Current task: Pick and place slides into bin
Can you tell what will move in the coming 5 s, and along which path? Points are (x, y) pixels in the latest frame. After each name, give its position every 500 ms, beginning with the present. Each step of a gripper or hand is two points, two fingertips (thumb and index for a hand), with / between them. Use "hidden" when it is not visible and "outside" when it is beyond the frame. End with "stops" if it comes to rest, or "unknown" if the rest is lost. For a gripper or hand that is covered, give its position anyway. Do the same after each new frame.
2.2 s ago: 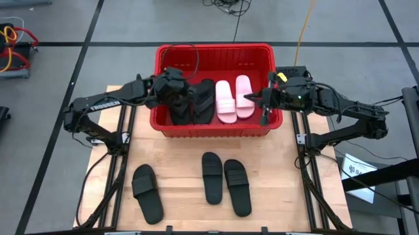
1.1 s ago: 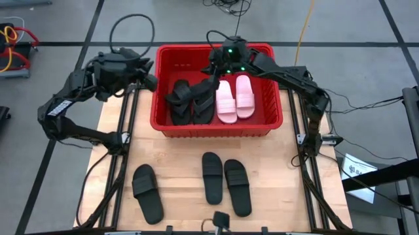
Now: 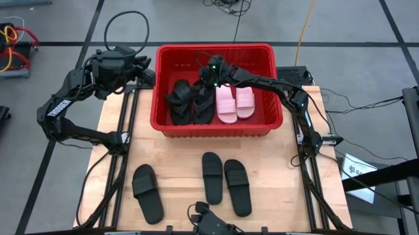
black slide sandal: (191, 91) (191, 91) (191, 91) (191, 91) (190, 92) (195, 88) (199, 85) (211, 95) (228, 96) (244, 98) (248, 98)
human hand: outside outside outside outside outside outside (238, 233)/(231, 225) (253, 234)/(242, 222) (263, 233)/(254, 225) (274, 233)/(266, 228) (272, 233)/(265, 227)
robot's left gripper: (147, 57)/(151, 59) (147, 57)/(151, 59) (147, 57)/(151, 59) (147, 57)/(151, 59) (147, 57)/(151, 59) (147, 57)/(151, 59) (147, 57)/(151, 59) (147, 57)/(151, 59) (151, 57)/(154, 59) (162, 57)/(165, 59) (163, 54)/(166, 56)
robot's right gripper: (192, 90)/(194, 85) (191, 91)/(193, 86) (191, 92)/(193, 87) (189, 95)/(191, 91) (188, 97)/(188, 94) (189, 93)/(189, 92) (201, 94)/(201, 94) (220, 101)/(220, 101) (244, 104)/(244, 104) (254, 103)/(254, 103) (258, 106)/(258, 106)

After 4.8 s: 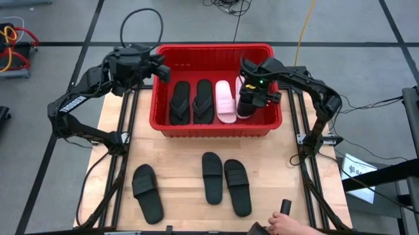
human hand: (273, 233)/(266, 228) (271, 232)/(263, 225) (269, 231)/(259, 222) (269, 230)/(257, 220) (269, 230)/(257, 218) (272, 232)/(261, 220) (274, 233)/(264, 221) outside outside outside outside
robot's left gripper: (162, 55)/(166, 56) (163, 54)/(166, 56) (163, 54)/(166, 56) (163, 54)/(166, 56) (163, 54)/(166, 56) (164, 56)/(168, 57) (166, 57)/(169, 60) (169, 84)/(171, 88) (177, 122)/(177, 126) (178, 148)/(178, 152) (188, 158)/(188, 162)
robot's right gripper: (256, 104)/(256, 104) (256, 102)/(256, 102) (256, 101)/(253, 100) (256, 101)/(251, 99) (249, 92)/(244, 90) (244, 86)/(240, 83) (242, 76)/(241, 69) (254, 86)/(254, 79) (257, 112)/(256, 105) (260, 141)/(257, 134) (277, 160)/(271, 153)

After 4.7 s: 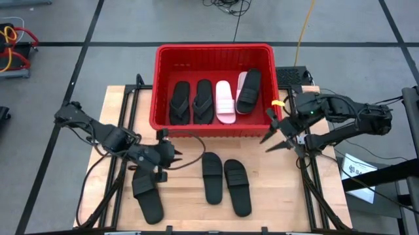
black slide sandal: (212, 178) (212, 178) (212, 178) (212, 177) (212, 175) (212, 173) (209, 169) (208, 164) (210, 158) stops
robot's left gripper: (182, 155)/(182, 159) (192, 163)/(192, 167) (205, 176)/(205, 179) (207, 173)/(208, 176) (207, 173)/(207, 176) (208, 169)/(208, 172) (206, 161)/(207, 164) (208, 154)/(208, 157) (209, 149)/(210, 152) (212, 149)/(212, 150) (210, 161)/(210, 161)
robot's right gripper: (266, 151)/(261, 144) (281, 160)/(274, 153) stops

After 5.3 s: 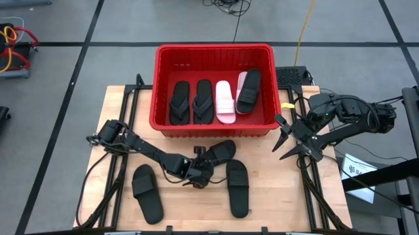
black slide sandal: (238, 189) (238, 189) (238, 189) (238, 189) (238, 189) (238, 189) (238, 193) (239, 196) stops
robot's left gripper: (210, 164)/(210, 165) (213, 157)/(211, 161) (217, 152)/(215, 157) (220, 146)/(219, 151) (221, 148)/(219, 153) (221, 146)/(219, 151) (222, 143)/(220, 146) (221, 150)/(221, 150) (214, 136)/(214, 136) (213, 132)/(213, 132) (213, 135)/(213, 135)
robot's right gripper: (280, 159)/(274, 152) (280, 159)/(274, 152) (280, 159)/(274, 152) (280, 159)/(274, 152) (280, 159)/(274, 152) (280, 159)/(274, 152) (280, 159)/(274, 152) (280, 159)/(273, 152) (279, 158)/(273, 151) (246, 140)/(244, 132) (240, 141)/(239, 129)

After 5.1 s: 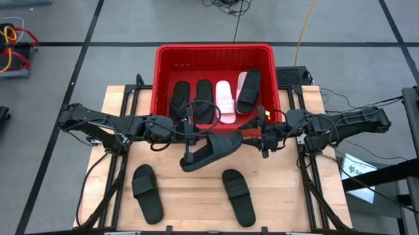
black slide sandal: (212, 151) (212, 152) (211, 152) (214, 146) (227, 114) (243, 76) (245, 66) (238, 76) (231, 86) (228, 90) (228, 90)
robot's left gripper: (213, 135)/(213, 135) (213, 135)/(213, 135) (213, 134)/(213, 136) (211, 131)/(212, 138) (203, 115)/(206, 123) (190, 102)/(194, 110) (189, 101)/(192, 109) (188, 104)/(191, 112) stops
robot's right gripper: (240, 141)/(238, 129) (236, 143)/(235, 139) (235, 142)/(235, 140) (235, 136)/(235, 134) (244, 122)/(245, 121) (262, 86)/(263, 85) (243, 78)/(244, 77) (235, 81)/(236, 80) (233, 92)/(233, 91) (232, 96)/(233, 95) (232, 96)/(233, 95)

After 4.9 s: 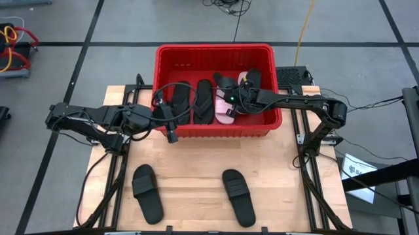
robot's left gripper: (187, 106)/(190, 114) (187, 106)/(190, 114) (187, 106)/(190, 114) (187, 106)/(190, 114) (187, 101)/(190, 109) (185, 83)/(189, 90) (183, 78)/(187, 84) stops
robot's right gripper: (232, 96)/(233, 95) (232, 96)/(233, 94) (231, 97)/(233, 93) (231, 98)/(234, 91) (233, 97)/(236, 91) (232, 92)/(233, 86) (228, 97)/(229, 91) (229, 90)/(229, 84) (229, 85)/(229, 85) (237, 84)/(237, 84) (241, 86)/(241, 86)

